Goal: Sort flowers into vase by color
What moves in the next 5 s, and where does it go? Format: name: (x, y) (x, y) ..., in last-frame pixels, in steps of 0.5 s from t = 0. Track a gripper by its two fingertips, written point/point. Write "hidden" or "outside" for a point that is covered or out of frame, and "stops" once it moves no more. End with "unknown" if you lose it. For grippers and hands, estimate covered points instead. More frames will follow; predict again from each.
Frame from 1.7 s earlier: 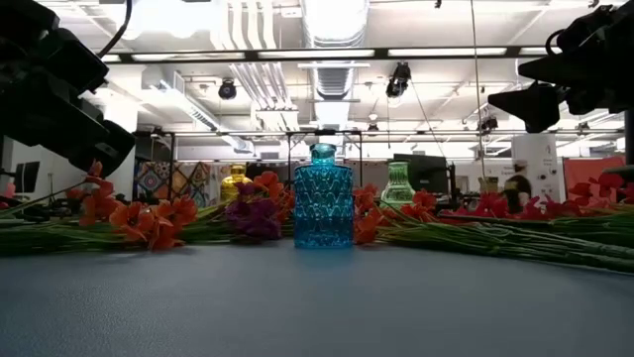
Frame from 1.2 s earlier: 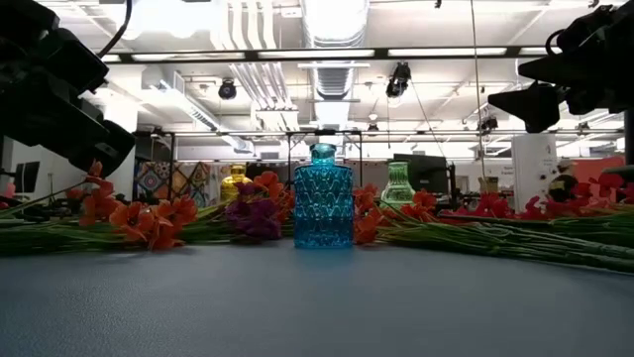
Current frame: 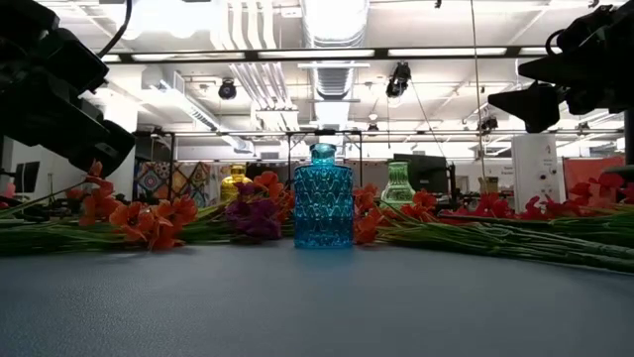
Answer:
robot's left gripper: (99, 135)/(99, 135) (99, 135)/(99, 135) (104, 140)/(104, 140) (150, 11)/(150, 11) (160, 14)/(160, 14) (180, 61)/(180, 61) (122, 152)/(122, 152) (90, 202)/(78, 207) (82, 234)/(73, 239) (81, 240)/(81, 240) (80, 226)/(80, 226)
robot's right gripper: (515, 92)/(488, 117) (515, 92)/(488, 116) (515, 92)/(488, 117) (507, 93)/(485, 114) (494, 90)/(485, 124) (490, 90)/(485, 127) (477, 83)/(477, 119) (451, 89)/(453, 119) (443, 82)/(446, 109) (448, 82)/(448, 112) (452, 79)/(450, 110)

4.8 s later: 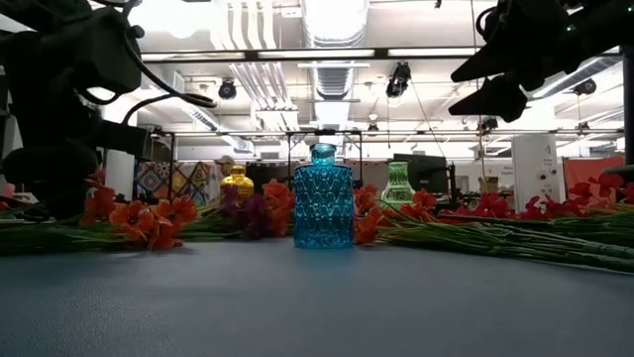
purple flower bunch: (183, 209) (183, 187) (210, 85) (259, 11) (286, 31) (305, 48) (309, 58) (306, 67) (298, 74) (289, 77) (279, 81)
robot's left gripper: (78, 238)/(78, 238) (96, 178)/(96, 178) (120, 89)/(120, 89) outside outside (306, 37)/(306, 37) (319, 65)/(319, 65) (319, 78)/(321, 74) (319, 100)/(326, 87) (309, 129)/(321, 109) (251, 156)/(260, 140)
robot's right gripper: (451, 81)/(449, 111) (452, 79)/(450, 110) (452, 80)/(450, 110) (452, 80)/(449, 110) (448, 56)/(442, 86) (448, 20)/(439, 59) (449, 21)/(440, 60) (449, 25)/(440, 62) (450, 26)/(441, 64) (453, 36)/(444, 72) (454, 39)/(445, 75)

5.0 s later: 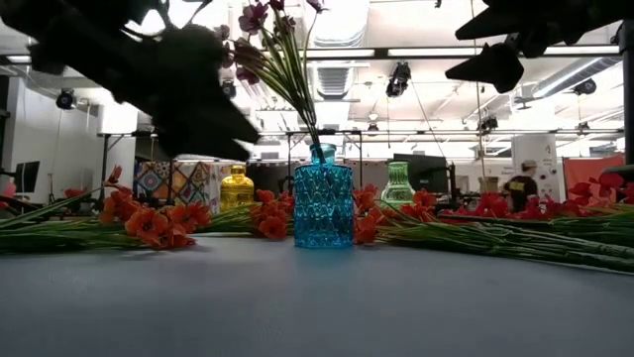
red flower bunch: (543, 212) (543, 212) (543, 212) (543, 212) (543, 212) (543, 212) (543, 212) (541, 211) (535, 207) (524, 188) (495, 142)
robot's left gripper: (245, 156)/(253, 140) (171, 151)/(174, 130) (180, 135)/(184, 118) (180, 138)/(185, 122) (186, 100)/(186, 85) (184, 97)/(184, 85) (187, 92)/(189, 81) (188, 91)/(192, 81) (188, 91)/(192, 82) (189, 90)/(193, 81) (192, 86)/(197, 76)
robot's right gripper: (454, 41)/(446, 77) (463, 110)/(473, 141) (504, 135)/(523, 156) (562, 161)/(591, 172) (612, 195)/outside outside outside outside (632, 249)/outside (605, 198)/(608, 198) (518, 158)/(520, 159)

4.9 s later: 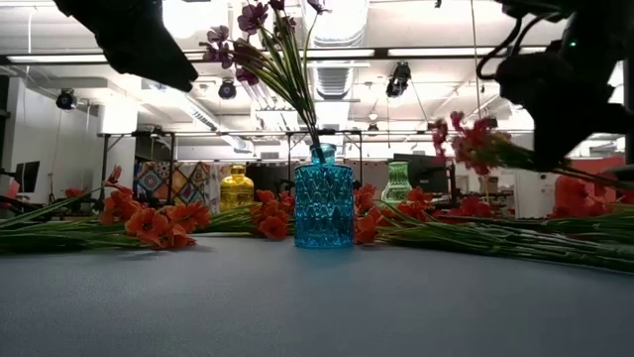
red flower bunch: (508, 154) (459, 109) (438, 86) (417, 64) (408, 61) (406, 75) (401, 98) (398, 101) (392, 103) stops
robot's left gripper: (191, 88)/(195, 79) (193, 86)/(198, 75) (191, 88)/(200, 73) (191, 82)/(198, 72) (188, 81)/(195, 72) (188, 81)/(195, 72) (188, 81)/(194, 72) (188, 82)/(195, 72) (150, 108)/(149, 86) (52, 152)/(45, 135) outside
robot's right gripper: (535, 167)/(538, 168) (467, 126)/(469, 127) (408, 58)/(409, 59) (407, 45)/(409, 46) (405, 77)/(407, 77) (398, 99)/(400, 99) (397, 114)/(407, 115) (413, 123)/(431, 128) (423, 131)/(441, 138) (422, 127)/(439, 137) (428, 130)/(443, 141)

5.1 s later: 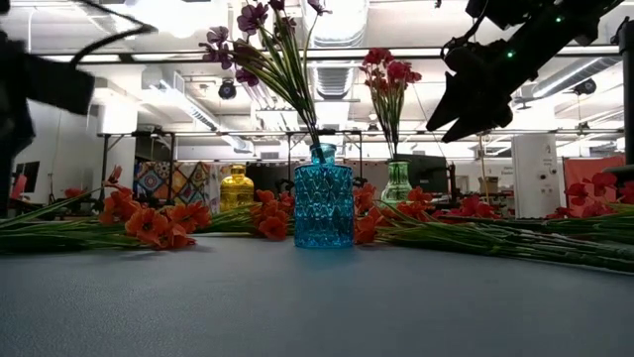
orange flower bunch: (109, 222) (109, 222) (109, 213) (126, 116) (155, 45) (177, 23) (205, 42) (234, 65) (251, 83) (246, 96) (242, 113)
robot's left gripper: outside outside outside (76, 129)/(76, 129) (151, 56)/(152, 56) outside (234, 36)/(234, 35) (243, 80)/(243, 80) (250, 92)/(251, 92) (247, 112)/(248, 111) (241, 125)/(245, 122)
robot's right gripper: (428, 130)/(443, 141) (429, 129)/(443, 140) (430, 126)/(443, 139) (429, 125)/(443, 138) (423, 123)/(435, 136) (417, 122)/(429, 135) (406, 111)/(419, 125) (402, 105)/(415, 121) stops

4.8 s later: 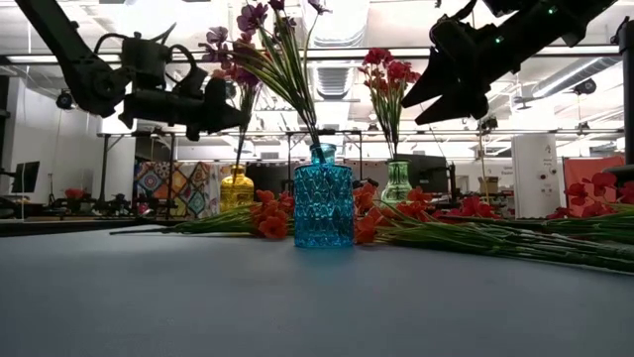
orange flower bunch: (244, 107) (238, 124) (244, 128) (251, 133) stops
orange flower bunch: (228, 219) (228, 219) (228, 219) (228, 219) (228, 219) (228, 219) (228, 219) (227, 220) (226, 220) (224, 215) (222, 179)
robot's left gripper: (246, 121)/(249, 119) (231, 139)/(237, 133) (220, 162)/(229, 150) (198, 172)/(206, 156) (196, 167)/(190, 153) (196, 185)/(191, 189) (195, 211)/(191, 220) (188, 229)/(185, 235) (184, 234)/(183, 236) (180, 233)/(180, 233) (191, 189)/(191, 189)
robot's right gripper: (403, 106)/(416, 122) (403, 106)/(415, 122) (403, 106)/(416, 122) (414, 120)/(427, 136) (446, 141)/(458, 162) (479, 142)/(489, 163) (471, 138)/(482, 159) stops

